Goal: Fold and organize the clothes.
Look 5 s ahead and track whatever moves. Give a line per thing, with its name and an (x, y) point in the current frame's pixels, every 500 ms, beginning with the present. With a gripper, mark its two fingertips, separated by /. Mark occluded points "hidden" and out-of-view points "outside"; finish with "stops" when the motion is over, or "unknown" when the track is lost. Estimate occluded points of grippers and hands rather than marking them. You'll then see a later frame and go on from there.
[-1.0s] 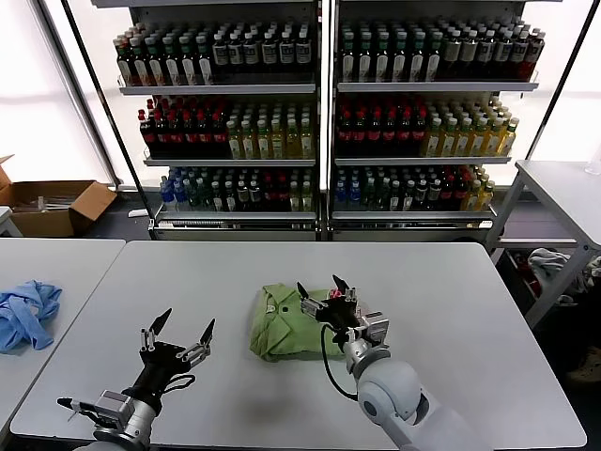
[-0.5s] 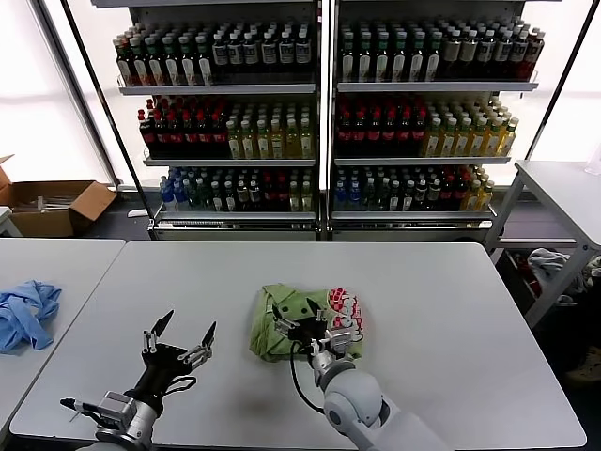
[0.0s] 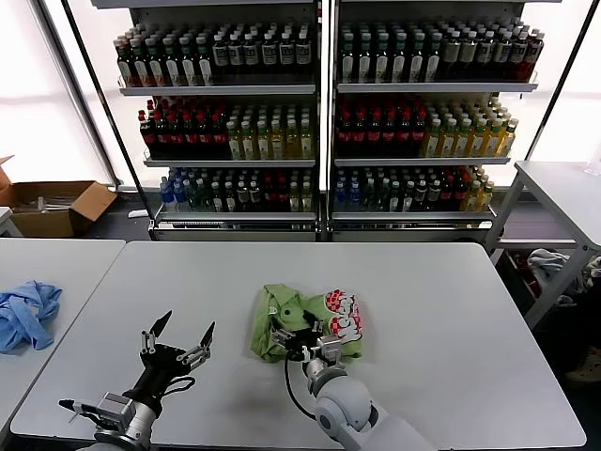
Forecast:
robot's left gripper: (171, 314)/(212, 324) (171, 314)/(213, 324) (172, 315)/(213, 326) (173, 316)/(214, 327) (174, 316)/(215, 327) (174, 316)/(215, 327) (174, 316)/(216, 326) (180, 324)/(222, 334) stops
robot's right gripper: (307, 319)/(274, 325) (311, 302)/(277, 309) (333, 288)/(297, 295) (351, 305)/(316, 309) (353, 316)/(320, 321) (355, 293)/(322, 301) (390, 282)/(352, 290) (461, 338)/(418, 338) (483, 369)/(437, 367) (487, 378)/(440, 376) (486, 375)/(439, 374)

